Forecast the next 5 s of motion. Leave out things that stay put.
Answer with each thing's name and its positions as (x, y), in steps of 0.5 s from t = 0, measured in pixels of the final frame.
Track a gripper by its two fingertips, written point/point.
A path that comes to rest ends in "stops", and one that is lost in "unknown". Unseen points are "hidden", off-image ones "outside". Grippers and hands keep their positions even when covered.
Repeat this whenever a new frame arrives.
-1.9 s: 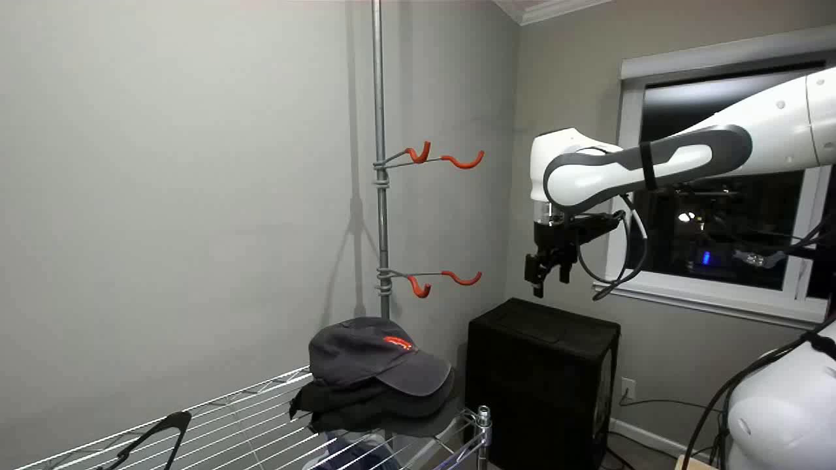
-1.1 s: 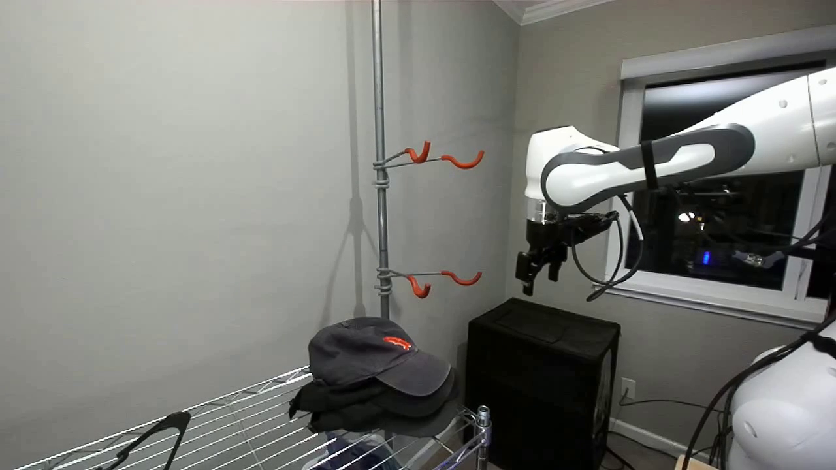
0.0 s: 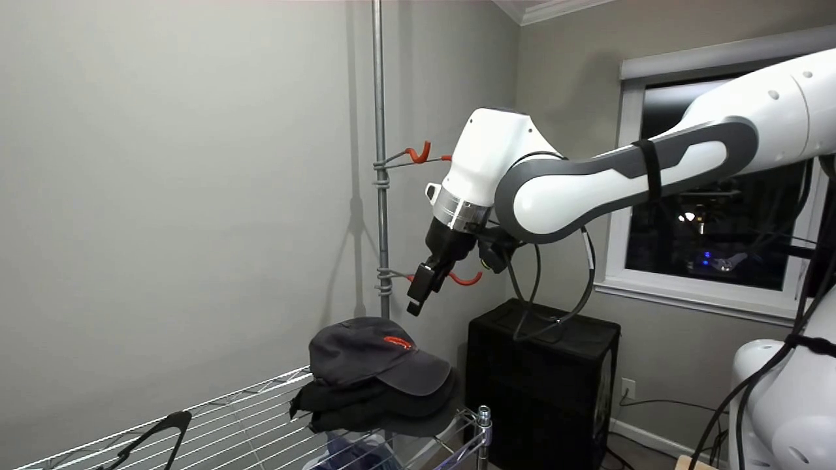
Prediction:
gray cap with orange logo: (376, 355) (376, 355) (376, 355) (376, 355) (376, 355) (373, 344) (364, 312) (375, 281) (429, 258) (471, 256) (502, 250)
gripper: (433, 290)/(413, 311) (429, 291)/(410, 313) (399, 311)/(382, 343) (371, 328)/(359, 364) (364, 335)/(357, 355) (362, 340)/(361, 342) (360, 293)/(359, 294) (380, 253)/(379, 254) (438, 226)/(437, 227) (481, 230)/(480, 230) (510, 222)/(510, 223)

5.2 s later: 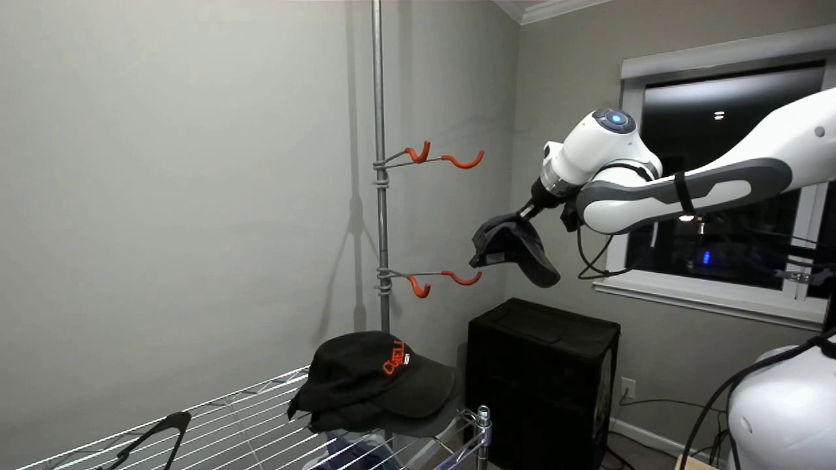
gray cap with orange logo: (513, 245) (513, 248) (505, 251) (500, 246) (483, 262) (479, 266) (472, 285) (470, 299) (474, 307) stops
gripper: (521, 222)/(521, 223) (518, 226)/(517, 226) (512, 228)/(511, 228) (510, 222)/(509, 222) (492, 243)/(491, 243) (487, 250)/(486, 251) (494, 249)/(486, 256) (498, 253)/(483, 267) (472, 282)/(456, 300) (462, 277)/(453, 295) (444, 288)/(440, 308)

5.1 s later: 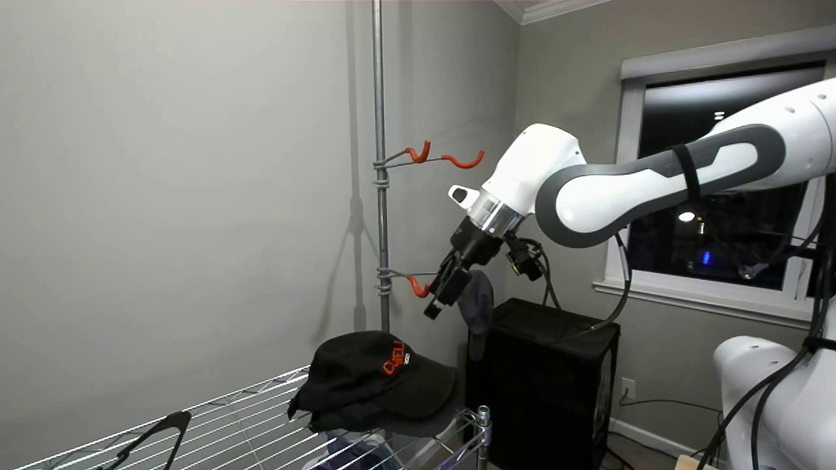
black cap with orange lettering: (372, 376) (372, 376) (372, 376) (372, 376) (372, 366) (371, 354) (371, 341) (382, 282) (425, 268) (450, 259) (473, 250)
gripper: (433, 294)/(429, 315) (382, 312)/(375, 340) (369, 330)/(360, 359) (367, 346)/(359, 375) (363, 369)/(359, 384) (361, 368)/(361, 369) (364, 332)/(364, 333) (378, 260)/(377, 261) (422, 246)/(421, 247) (474, 227)/(474, 228) (486, 224)/(485, 224)

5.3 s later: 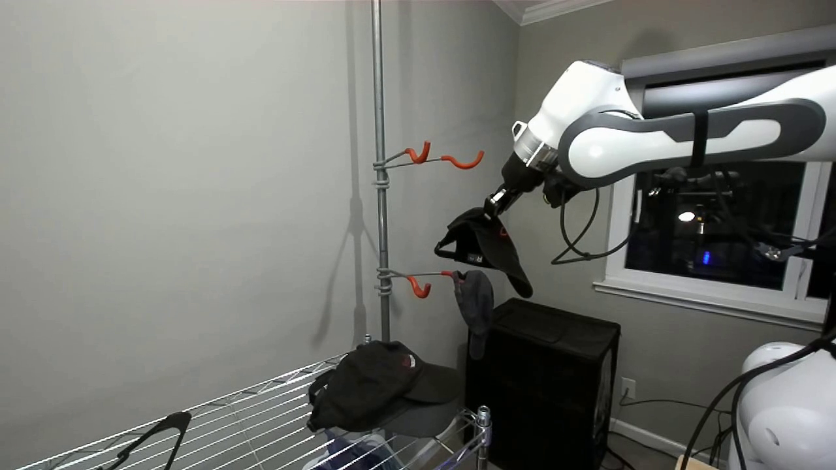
black cap with orange lettering: (485, 245) (508, 194) (502, 146) (501, 118) (499, 109) (491, 133) (489, 148) (482, 161) (481, 171) (481, 182) (481, 192)
gripper: (486, 224)/(485, 224) (512, 171)/(512, 171) (508, 125)/(507, 126) (511, 93)/(510, 93) (513, 78)/(512, 79) (499, 110)/(498, 111) (493, 127)/(493, 127) (489, 130)/(487, 133) (491, 124)/(480, 138) (494, 118)/(475, 139) (488, 132)/(470, 150)

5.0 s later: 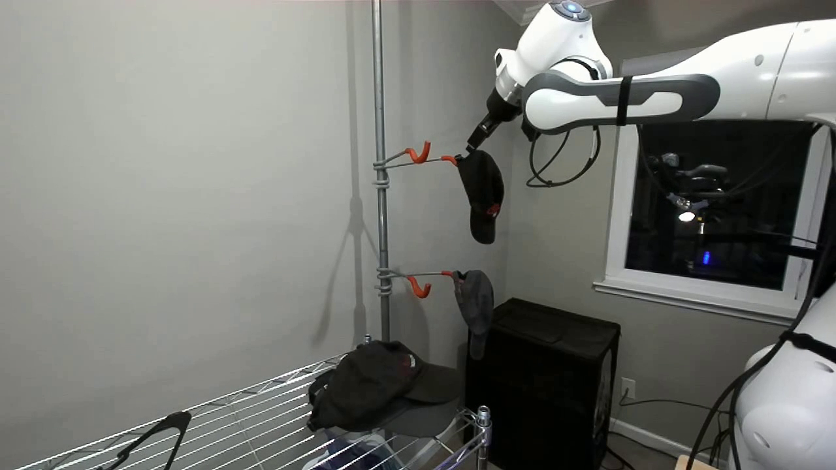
black cap with small logo: (379, 385) (379, 385) (379, 385) (379, 385) (379, 385) (379, 385) (379, 385) (379, 385) (379, 385) (373, 375) (349, 338)
dark gray mesh cap: (384, 398) (384, 398) (384, 398) (384, 398) (384, 398) (384, 398) (384, 398) (384, 398) (384, 398) (380, 398) (367, 394)
gripper: (488, 132)/(470, 150) (477, 160)/(462, 179) (437, 211)/(432, 236) (411, 255)/(412, 284) (400, 276)/(404, 305) (391, 313)/(397, 343) (382, 328)/(384, 355) (369, 337)/(369, 362) (362, 344)/(362, 357) (361, 344)/(361, 346) (351, 300)/(350, 301)

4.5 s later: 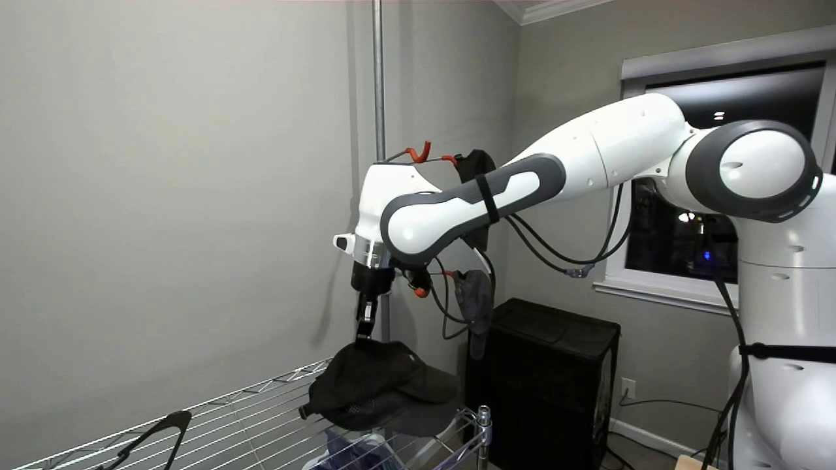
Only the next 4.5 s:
black cap with small logo: (375, 377) (350, 341) (343, 247) (348, 180) (377, 122) (400, 89) (414, 93) (422, 124) (418, 191) (431, 191)
gripper: (361, 344)/(361, 346) (351, 307)/(351, 308) (351, 211)/(351, 212) (358, 144)/(357, 145) (385, 80)/(384, 81) (414, 44)/(413, 45) (423, 59)/(423, 60) (431, 84)/(430, 85) (445, 77)/(434, 88) (439, 68)/(419, 89)

